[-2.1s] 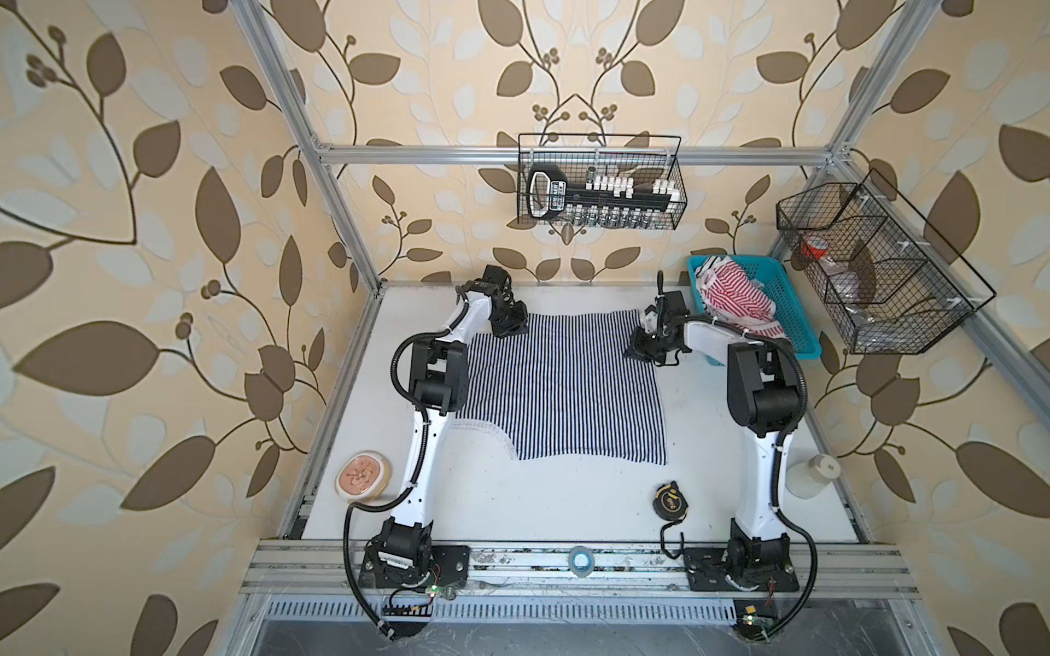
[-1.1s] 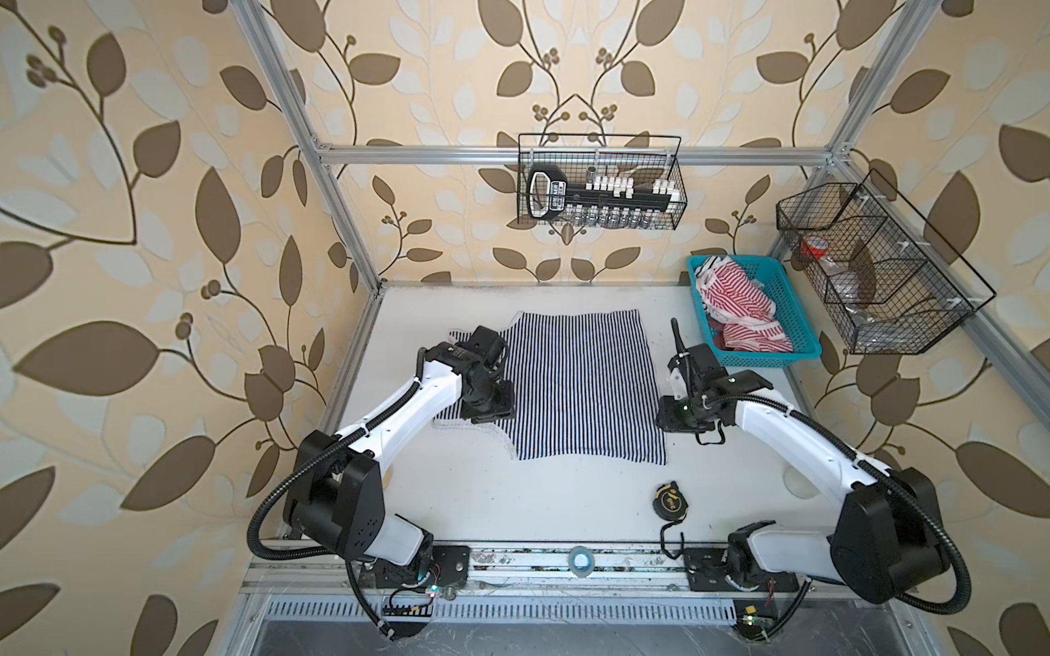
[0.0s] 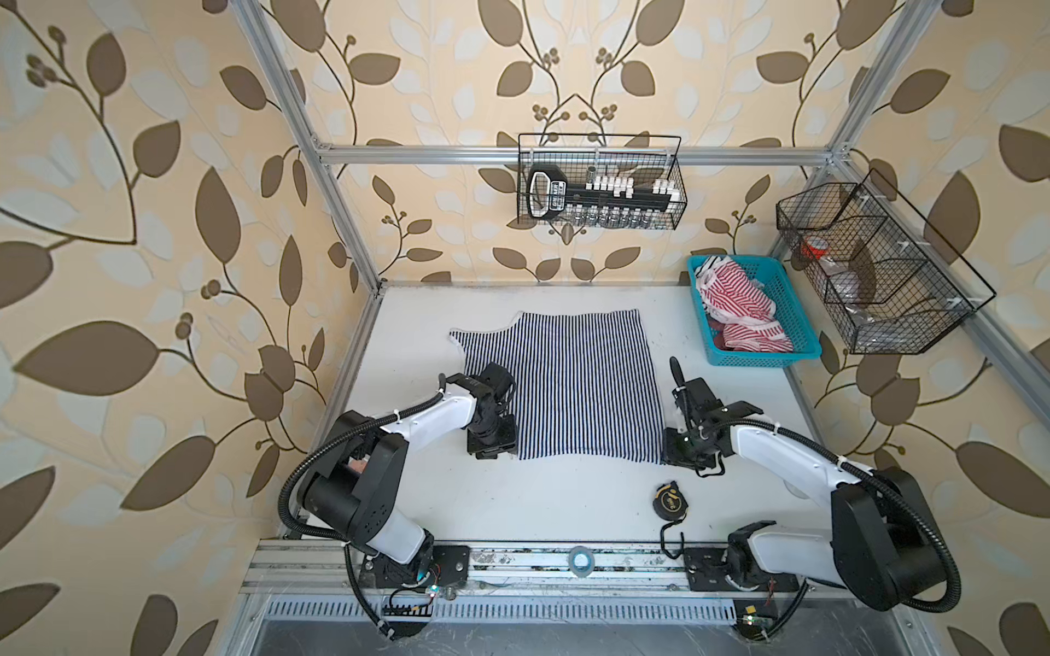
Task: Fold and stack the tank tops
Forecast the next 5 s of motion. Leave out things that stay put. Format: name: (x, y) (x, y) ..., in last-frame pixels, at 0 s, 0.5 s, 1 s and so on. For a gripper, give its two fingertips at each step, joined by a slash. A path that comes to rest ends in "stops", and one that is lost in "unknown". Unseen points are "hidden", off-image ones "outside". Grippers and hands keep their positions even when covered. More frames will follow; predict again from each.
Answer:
robot's left gripper: (497, 456)/(515, 452) (500, 460)/(514, 456) (501, 463)/(513, 460) (506, 457)/(520, 452) (513, 461)/(525, 457) (521, 460)/(522, 459) (518, 463)/(519, 463) (519, 452)/(520, 451) (524, 439)/(525, 439) (520, 425)/(521, 424) (519, 414)/(520, 414)
robot's right gripper: (662, 459)/(676, 462) (660, 459)/(671, 461) (660, 460)/(668, 462) (660, 460)/(668, 462) (658, 461)/(669, 463) (660, 463)/(665, 463) (667, 468)/(667, 469) (670, 453)/(670, 453) (667, 433)/(668, 434) (661, 426)/(662, 426) (659, 419)/(660, 419)

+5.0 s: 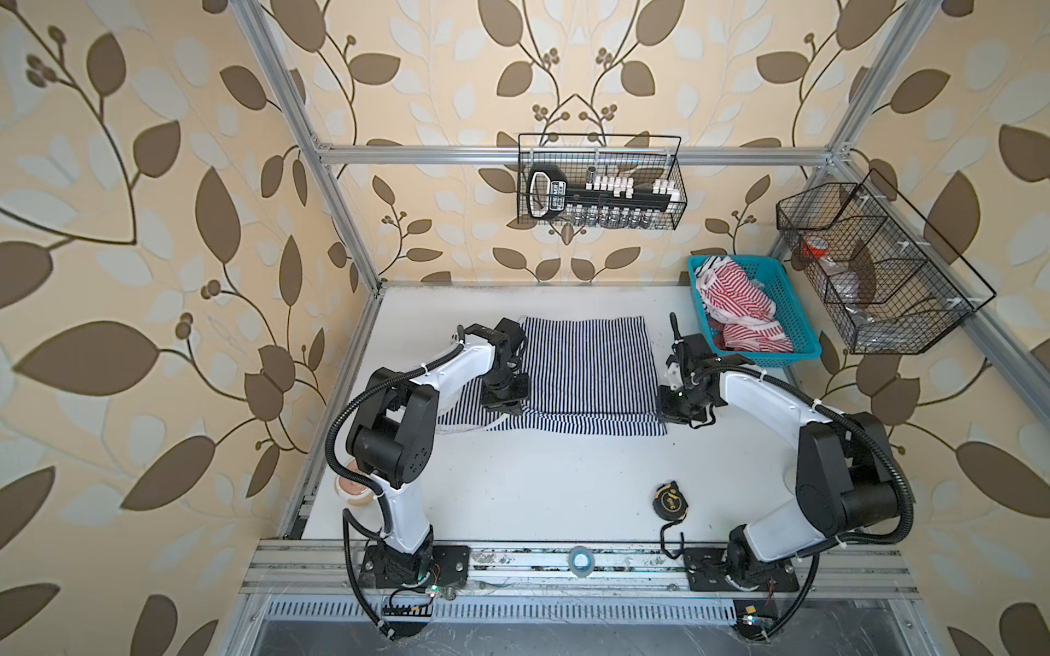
robot's left gripper: (519, 414)/(520, 414) (522, 408)/(522, 408) (520, 402)/(521, 402) (524, 393)/(524, 393) (522, 395)/(522, 395) (513, 391)/(526, 388) (503, 372)/(516, 368) (499, 404)/(509, 401) (496, 414)/(506, 411) (492, 425)/(503, 422) (491, 431)/(502, 428)
robot's right gripper: (659, 419)/(660, 419) (660, 410)/(660, 410) (659, 403)/(660, 403) (657, 398)/(658, 398) (656, 397)/(656, 398) (652, 389)/(660, 392) (658, 372)/(666, 374) (641, 406)/(642, 406) (646, 412)/(647, 412) (649, 417)/(650, 417) (651, 426)/(652, 426)

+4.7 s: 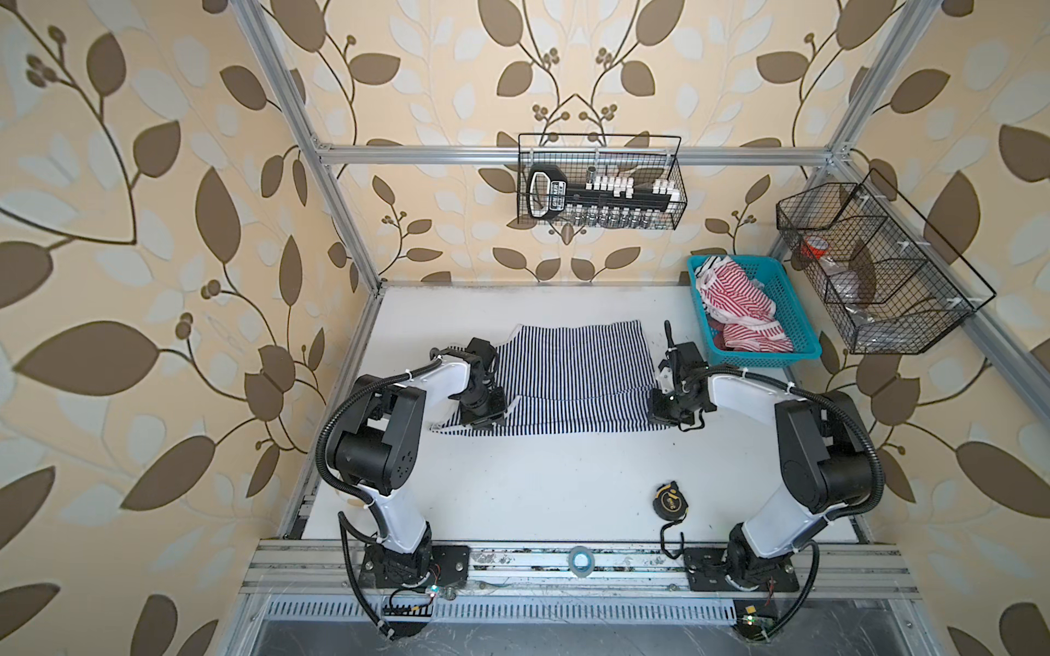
robot's left gripper: (492, 429)/(502, 425) (486, 437)/(497, 433) (497, 337)/(515, 331) (503, 326)/(518, 319) (511, 327)/(525, 319) (516, 325)/(527, 318) (523, 324)/(531, 319) (526, 325)/(531, 321) (525, 326)/(533, 320) (527, 328)/(530, 326) (528, 329)/(529, 329)
robot's right gripper: (650, 421)/(651, 421) (654, 432)/(654, 432) (663, 352)/(673, 355) (650, 332)/(659, 337) (642, 323)/(650, 328) stops

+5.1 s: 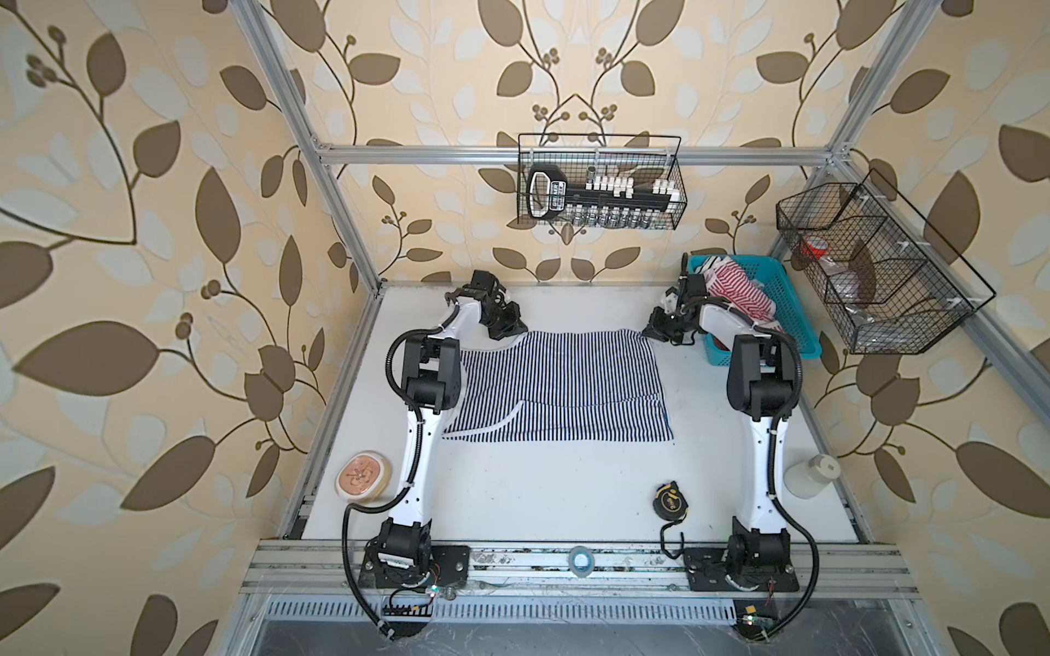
robot's left gripper: (528, 329)/(528, 329) (527, 324)/(527, 324) (526, 326)/(526, 326) (522, 335)/(522, 334) (521, 334)/(521, 334) (519, 342)/(520, 342) (519, 359)/(520, 359) (517, 370)/(518, 370) (517, 377)/(517, 377) (506, 380)/(517, 375) (499, 332)/(507, 329)
robot's right gripper: (644, 332)/(644, 332) (646, 325)/(647, 325) (648, 324)/(648, 325) (650, 342)/(650, 342) (654, 328)/(654, 329) (654, 361)/(655, 361) (657, 379)/(657, 380) (655, 384)/(655, 384) (655, 393)/(659, 395) (660, 385)/(669, 388) (635, 371)/(636, 371)

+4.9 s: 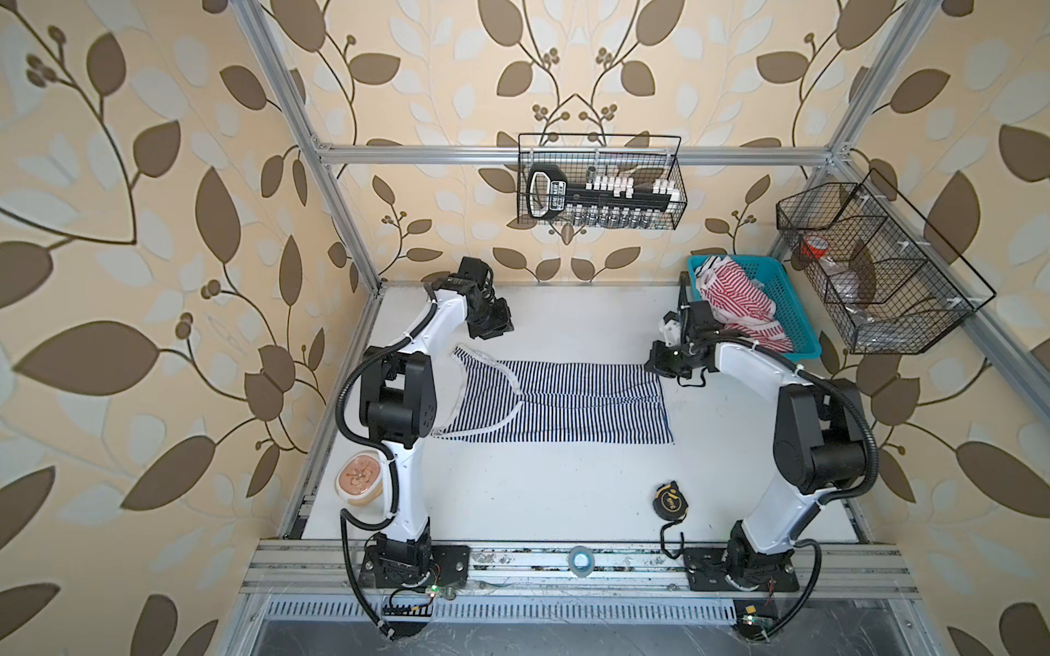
robot's left gripper: (502, 333)/(512, 329) (476, 337)/(483, 333) (475, 347)/(480, 345) (469, 348)/(474, 346) (458, 333)/(469, 328) (456, 349)/(469, 345) (455, 351)/(463, 349) (457, 351)/(457, 351) (450, 355)/(451, 355) (447, 363)/(447, 363) (439, 368)/(449, 364)
robot's right gripper: (645, 367)/(646, 368) (621, 383)/(621, 383) stops

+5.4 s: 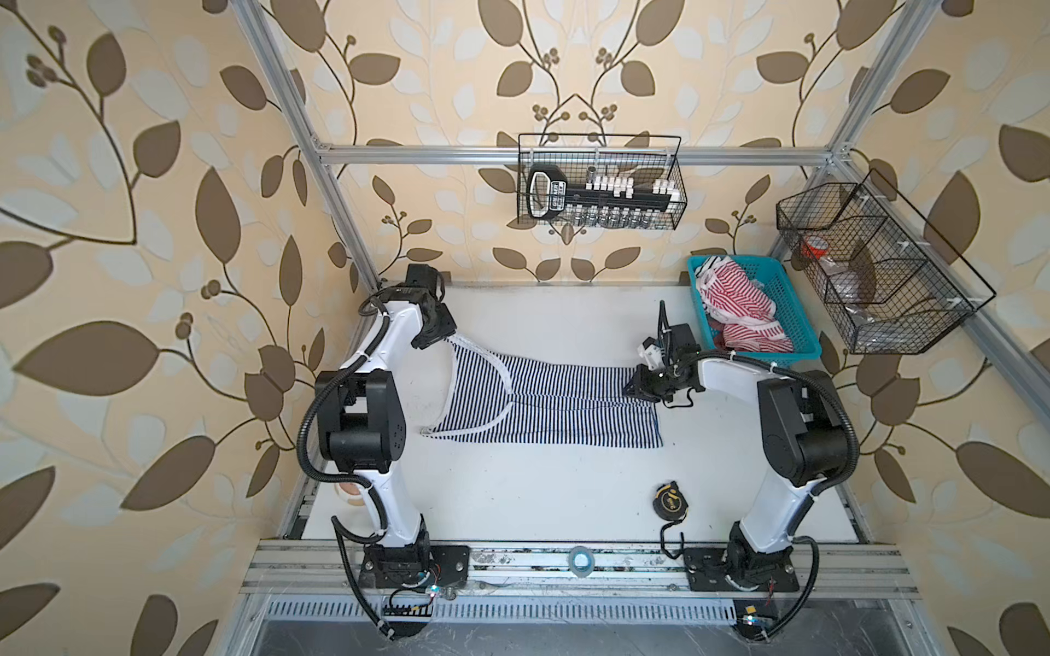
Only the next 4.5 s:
navy and white striped tank top: (548, 400) (547, 401) (546, 402) (546, 402) (546, 398) (552, 401) (559, 408) (565, 411) stops
robot's left gripper: (431, 340)/(446, 332) (435, 353)/(454, 342) (503, 357)/(514, 352) (503, 364)/(512, 360) (516, 346)/(523, 343) (549, 330)/(549, 330) (599, 341)/(599, 341) (596, 336)/(608, 330) (563, 299)/(581, 294) (503, 440)/(524, 436)
robot's right gripper: (623, 392)/(628, 394) (628, 388)/(634, 389) (620, 385)/(620, 385) (630, 402)/(630, 402) (627, 422)/(627, 422) (594, 452)/(595, 452) (572, 477)/(575, 477) (575, 480)/(583, 481) (613, 442)/(623, 443) (623, 479)/(638, 480)

